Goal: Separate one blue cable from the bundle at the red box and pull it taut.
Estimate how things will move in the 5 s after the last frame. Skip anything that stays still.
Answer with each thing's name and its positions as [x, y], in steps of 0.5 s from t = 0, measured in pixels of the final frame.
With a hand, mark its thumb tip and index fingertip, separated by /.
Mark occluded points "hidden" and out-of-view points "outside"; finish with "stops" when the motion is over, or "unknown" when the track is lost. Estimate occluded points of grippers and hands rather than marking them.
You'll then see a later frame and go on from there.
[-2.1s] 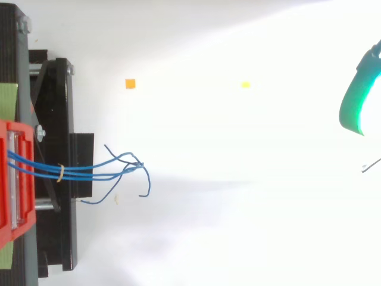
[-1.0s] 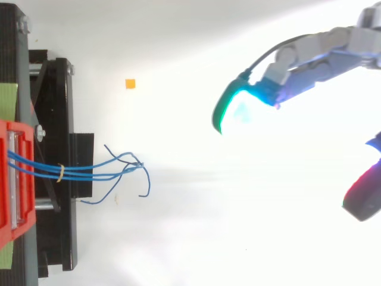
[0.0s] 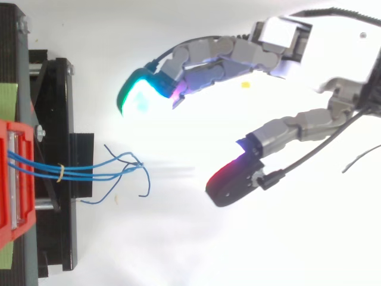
blue cable with yellow tie: [90, 167] [90, 167] [90, 167] [90, 167] [94, 170] [96, 171] [98, 166] stops
plain blue cable: [89, 175] [89, 175] [89, 175] [89, 175] [91, 179] [93, 181] [94, 179] [95, 178] [95, 181] [95, 183] [95, 185]
plain blue cable: [90, 180] [90, 180] [90, 180] [90, 180] [93, 185] [95, 188] [96, 187] [96, 187] [96, 190] stops
robot hand: [203, 191]/[131, 119] [166, 189]/[111, 137] [146, 201]/[99, 161] [127, 212]/[87, 185] [118, 222]/[87, 201] [109, 219]/[88, 206] [102, 209]/[85, 205] [99, 203]/[83, 205] [99, 203]/[87, 208] [100, 207]/[90, 209] [110, 221]/[93, 209]

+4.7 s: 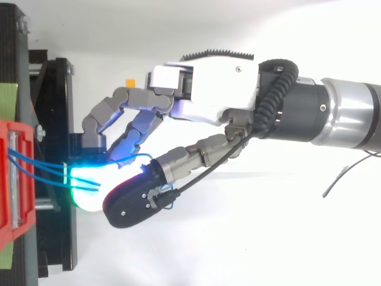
blue cable with yellow tie: [99, 166] [100, 165] [101, 166] [101, 166] [101, 164] [102, 160] [104, 157] [104, 158] [103, 161] [101, 164] [101, 167]
plain blue cable: [95, 183] [95, 186] [95, 185] [95, 184] [95, 182] [95, 179] [91, 196] [89, 203] [87, 206] [85, 210] [85, 213]
plain blue cable: [96, 190] [96, 191] [96, 191] [96, 190] [96, 189] [95, 187] [86, 212] [82, 220] [79, 222] [77, 225] [76, 225]
robot hand: [102, 210]/[91, 209] [115, 228]/[93, 209] [104, 194]/[92, 209] [109, 216]/[98, 207] [110, 208]/[97, 203] [100, 196]/[98, 197] [116, 216]/[99, 197] [117, 222]/[95, 201] [115, 224]/[91, 205] [112, 227]/[87, 209] [106, 222]/[84, 212]

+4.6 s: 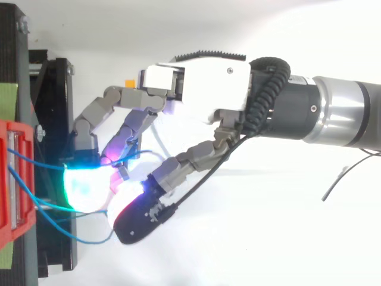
blue cable with yellow tie: [101, 165] [101, 168] [100, 171] [100, 169] [100, 161] [101, 160] [100, 158] [100, 156] [100, 154] [100, 150] [99, 146]
plain blue cable: [85, 211] [85, 214] [85, 216] stops
robot hand: [111, 227]/[86, 210] [105, 221]/[83, 212] [99, 216]/[80, 214] [94, 212]/[78, 215] [95, 214]/[79, 216] [95, 208]/[80, 210] [94, 199]/[79, 203] [94, 191]/[77, 196] [93, 182]/[76, 189] [91, 169]/[78, 181] [89, 156]/[79, 172]

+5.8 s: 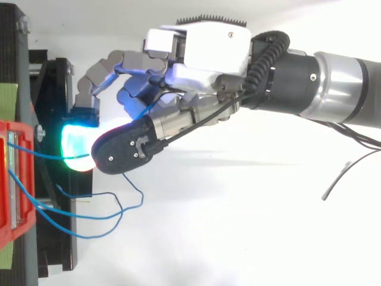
blue cable with yellow tie: [100, 149] [101, 156] [102, 162] [104, 166] [105, 166] [107, 167] [109, 173] [111, 178] [112, 180] stops
robot hand: [90, 157]/[80, 169] [94, 168]/[80, 174] [96, 179]/[80, 179] [101, 188]/[81, 179] [97, 186]/[85, 180] [98, 187]/[87, 182] [103, 195]/[92, 191] [107, 201]/[98, 198] [111, 205]/[105, 200] [113, 209]/[105, 200] [113, 211]/[106, 200]

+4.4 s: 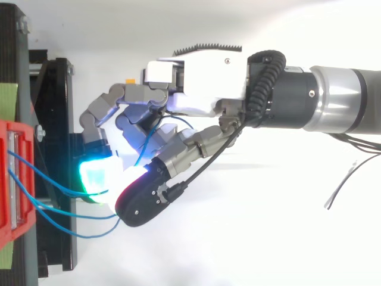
blue cable with yellow tie: [112, 180] [112, 181] [113, 181] [113, 182] [116, 184] [120, 188] [129, 190] [140, 183] [146, 178] stops
plain blue cable: [85, 217] [85, 217] [85, 217] [85, 217] [85, 217] [85, 218] [85, 226] [82, 241] [77, 250] stops
plain blue cable: [77, 222] [77, 222] [77, 222] [77, 222] [78, 221] [78, 222] [78, 228] [76, 234] [70, 234] stops
robot hand: [113, 209]/[105, 200] [113, 211]/[106, 200] [113, 212]/[106, 200] [113, 213]/[106, 201] [116, 215]/[109, 203] [127, 218]/[121, 206] [157, 223]/[149, 209] [183, 214]/[176, 201] [192, 207]/[184, 193] [190, 207]/[182, 192] [189, 207]/[180, 192]

